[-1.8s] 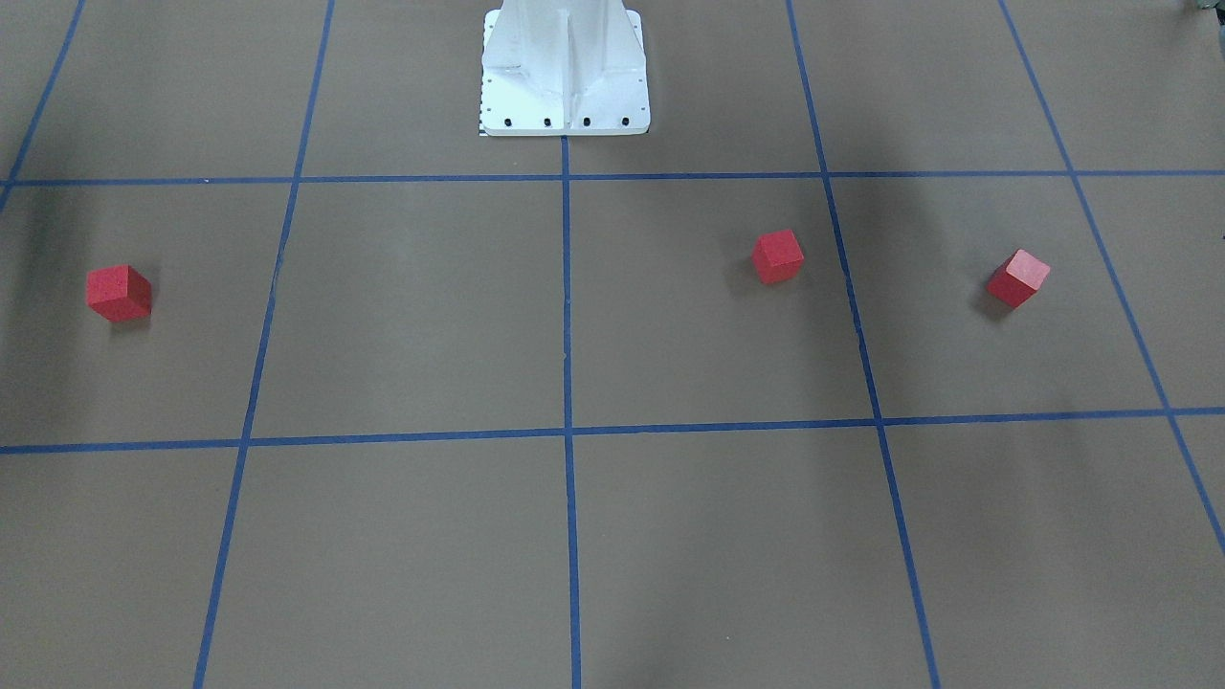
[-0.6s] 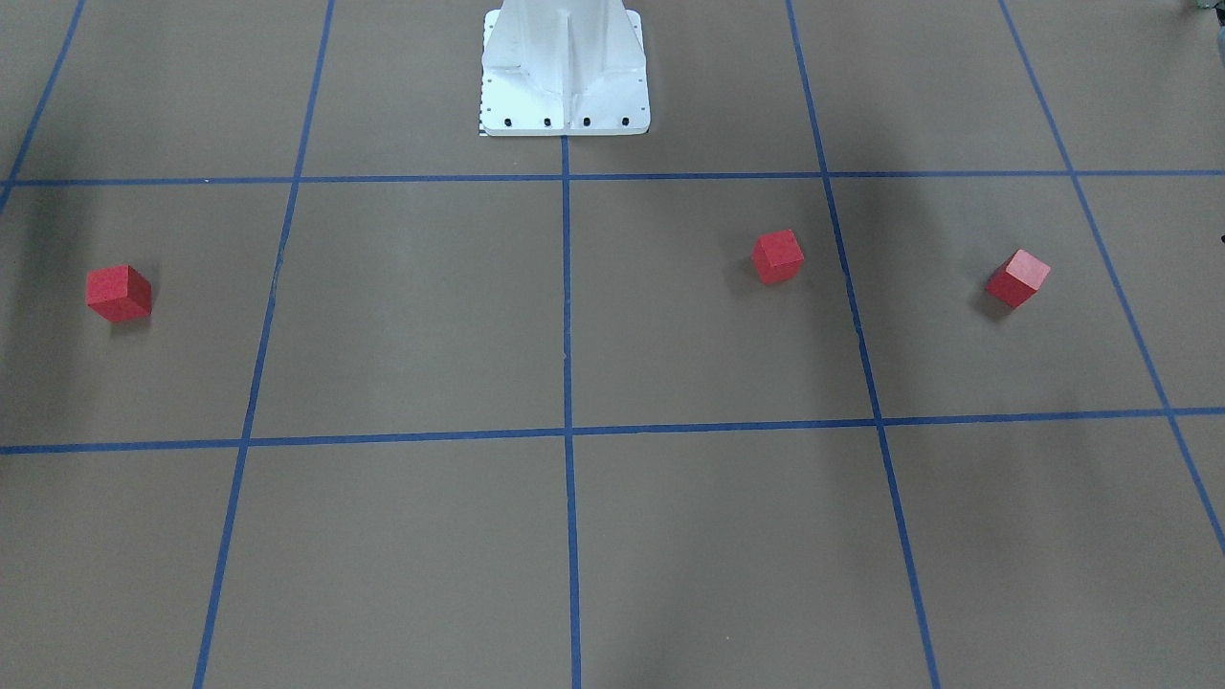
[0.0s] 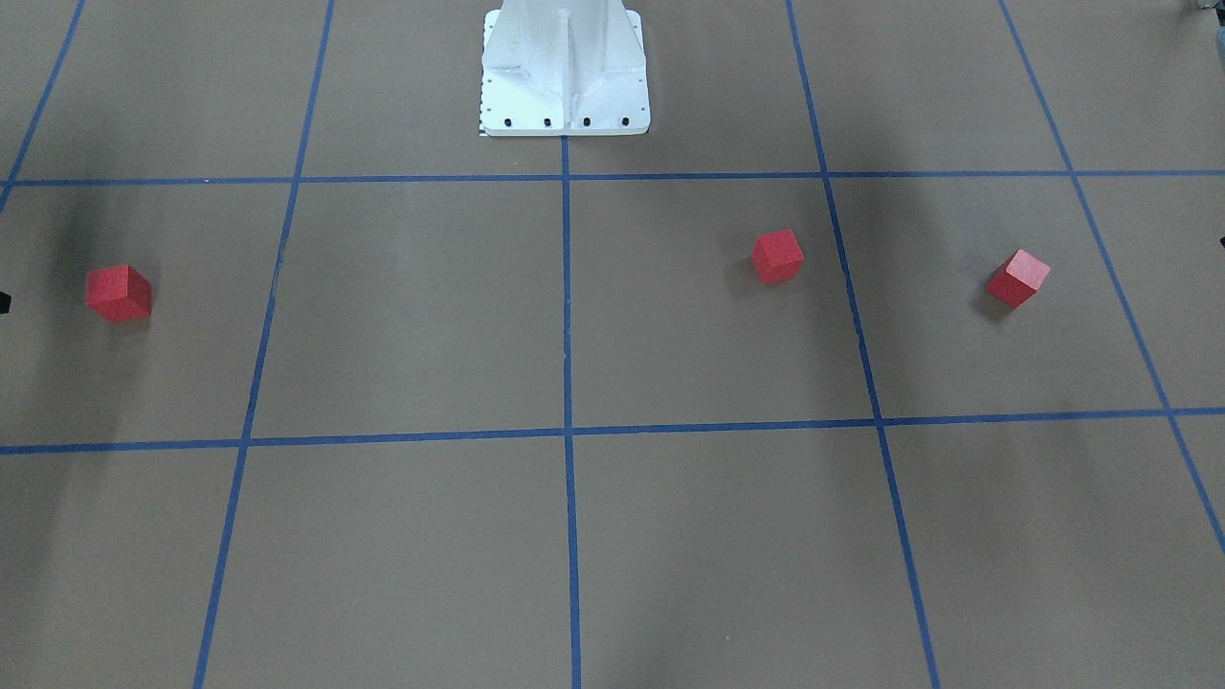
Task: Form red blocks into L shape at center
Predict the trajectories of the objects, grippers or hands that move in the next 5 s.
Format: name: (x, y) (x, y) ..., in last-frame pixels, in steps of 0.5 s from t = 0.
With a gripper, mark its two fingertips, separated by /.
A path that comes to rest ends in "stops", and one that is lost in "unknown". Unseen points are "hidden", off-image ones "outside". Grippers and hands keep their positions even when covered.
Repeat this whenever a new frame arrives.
red block: (119, 293) (119, 293) (119, 293) (119, 293) (119, 293) (119, 293) (173, 293) (301, 293) (428, 293) (477, 290) (519, 287)
robot's right gripper: (7, 307)/outside (86, 309)/(14, 325) (136, 294)/(68, 313) (140, 290)/(71, 309) (138, 289)/(69, 307) (140, 286)/(84, 301) (153, 283)/(115, 296) (246, 303)/(206, 313) (444, 290)/(405, 295) (558, 285)/(521, 285) (583, 282)/(546, 282)

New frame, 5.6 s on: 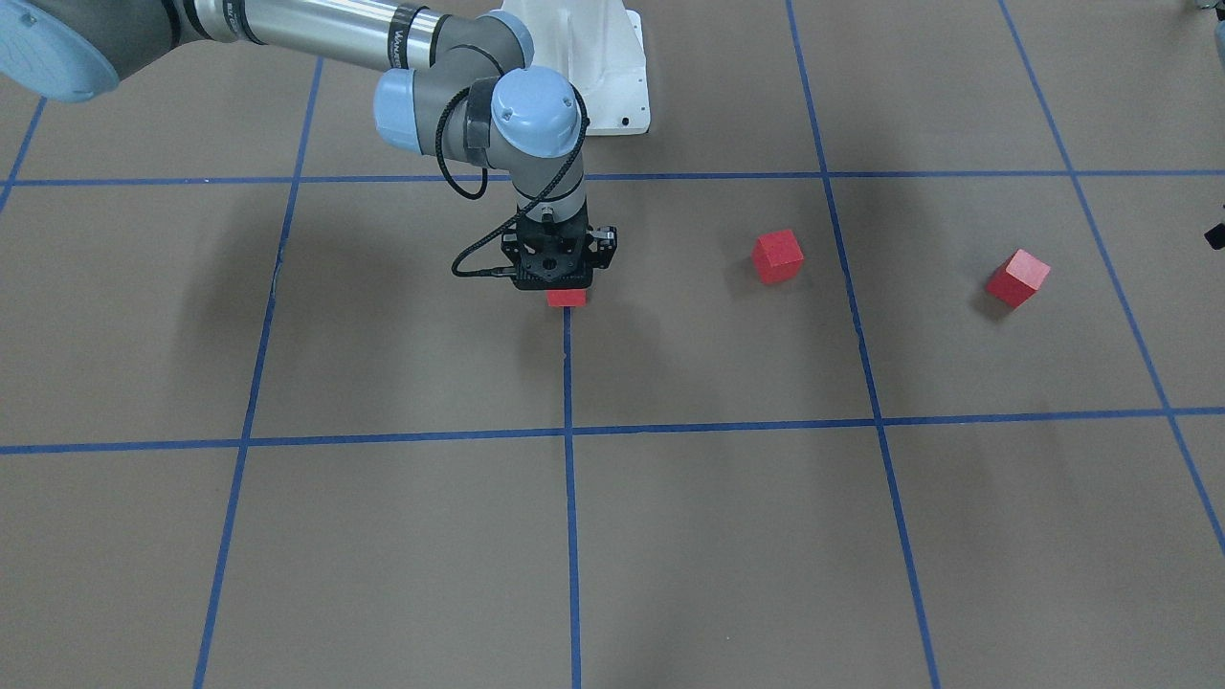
red block: (777, 256) (777, 256) (777, 256) (777, 256) (777, 256) (777, 256) (776, 256) (773, 256) (759, 262) (697, 289) (635, 316)
robot's left gripper: outside/(1213, 244) outside/(1212, 244) outside/(1178, 253) (1062, 263)/(1013, 269) (906, 242)/(855, 253) (825, 241)/(773, 249) (810, 241)/(755, 251) (798, 248)/(752, 257) (777, 254)/(743, 258) (681, 302)/(643, 303) (623, 332)/(584, 333)
robot's right gripper: (584, 282)/(548, 283) (586, 282)/(545, 283) (599, 277)/(536, 279) (540, 285)/(471, 286) (428, 299)/(357, 299) (397, 308)/(325, 308) (375, 318)/(302, 318) (329, 328)/(253, 330) (311, 333)/(235, 334) (299, 340)/(222, 341) (293, 343)/(215, 343)

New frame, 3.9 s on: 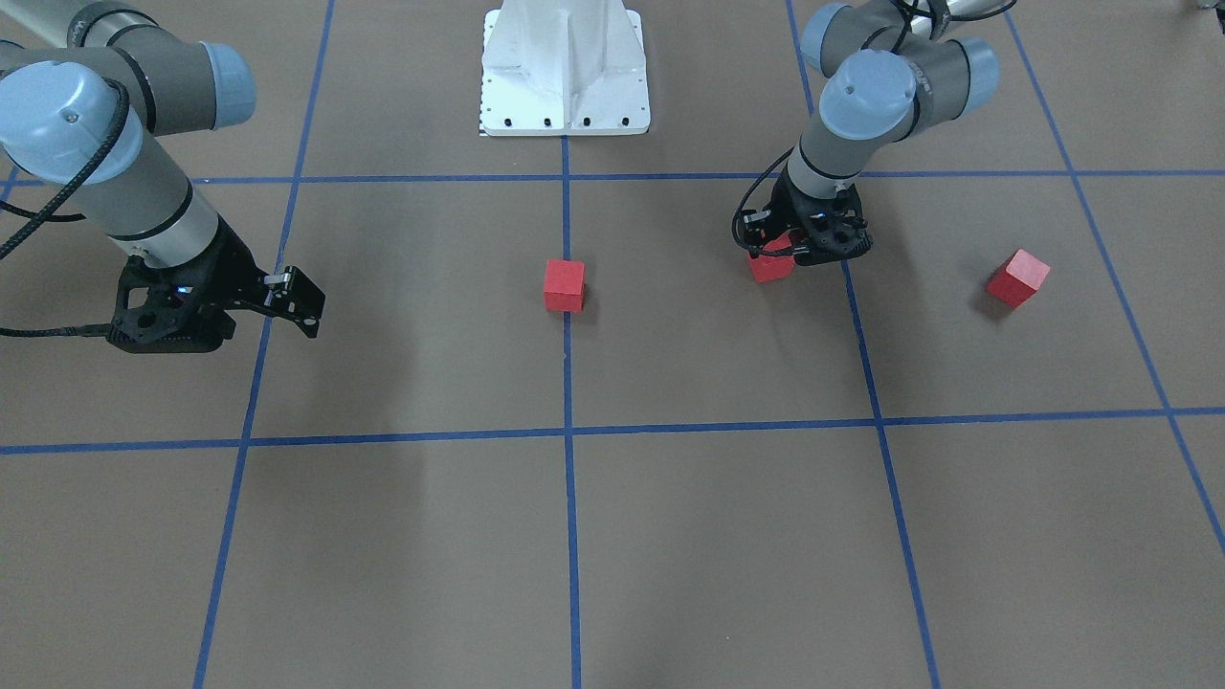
red block: (771, 256) (710, 283) (648, 310) (586, 337) (579, 334) (577, 328) (574, 322) (571, 316) (567, 310) stops
robot's left gripper: (785, 250)/(752, 256) (699, 292)/(662, 293) (632, 329)/(593, 330) (600, 333)/(561, 333) (592, 326)/(553, 325) (590, 320)/(551, 319) (589, 317)/(551, 317) (584, 306)/(546, 305) stops
robot's right gripper: (313, 333)/(237, 334) (302, 338)/(225, 339) (294, 343)/(216, 343) (289, 344)/(211, 344) stops

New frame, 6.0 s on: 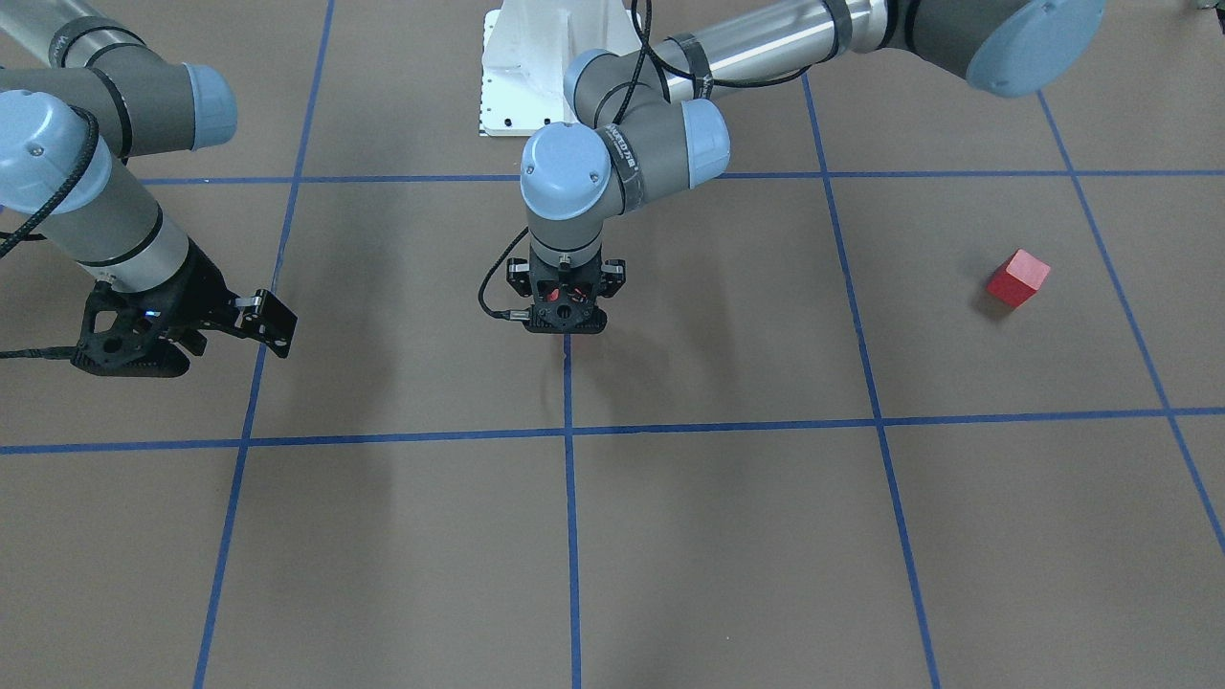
robot's left gripper: (584, 304)/(547, 303) (583, 302)/(546, 301) (584, 298)/(541, 297) (591, 297)/(525, 294) (700, 296)/(632, 290) (945, 300)/(875, 280) (1069, 298)/(1003, 270) (1080, 305)/(1016, 278) (1077, 305)/(1013, 282) (1054, 305)/(993, 279) (1041, 299)/(986, 273)

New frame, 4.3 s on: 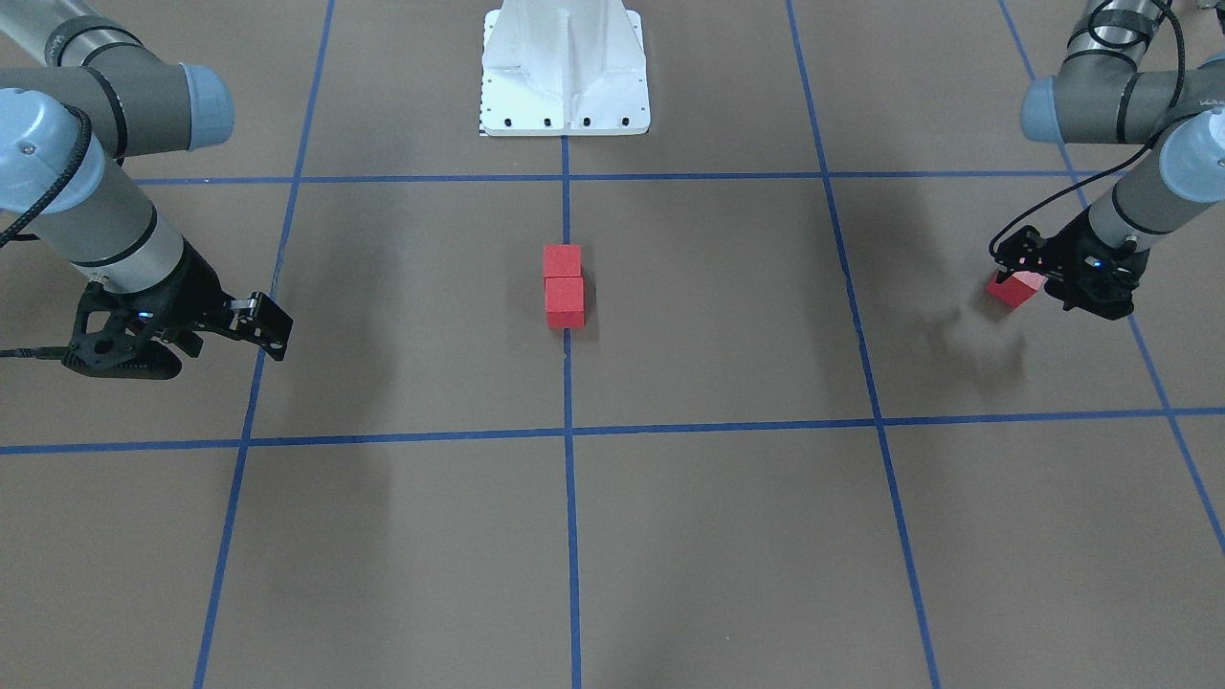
red block: (1016, 281) (1006, 278) (996, 274) (963, 273) (847, 277) (730, 281) (630, 287) (616, 300) (607, 306) stops
robot's left gripper: (1064, 306)/(1002, 281) (1045, 302)/(986, 275) (1026, 295)/(989, 277) (987, 283)/(951, 271) (868, 244)/(832, 256) (704, 243)/(684, 272) (642, 276)/(637, 309) (622, 292)/(621, 325) stops

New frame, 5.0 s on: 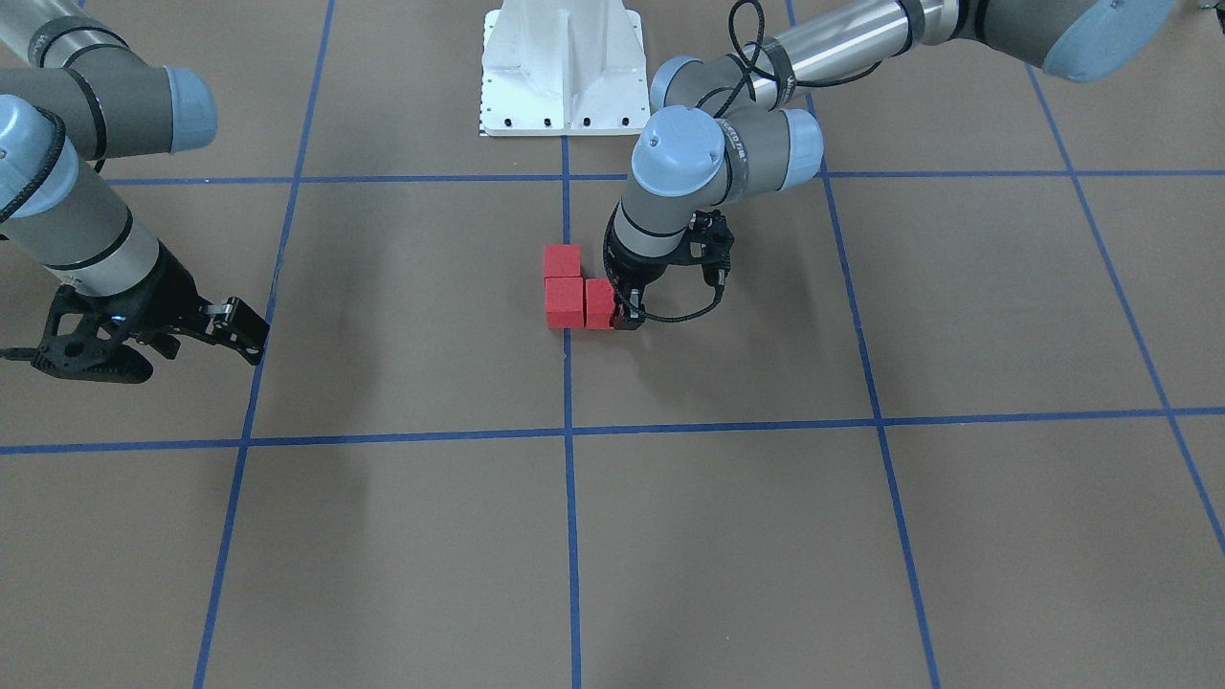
robot's left gripper: (614, 292)/(615, 325) (614, 292)/(615, 324) (614, 290)/(614, 323) (614, 290)/(614, 323) (609, 281)/(611, 327) (605, 272)/(608, 329) (617, 267)/(620, 325) (634, 260)/(638, 317) (639, 256)/(642, 312) (635, 250)/(637, 306) (627, 241)/(627, 297)

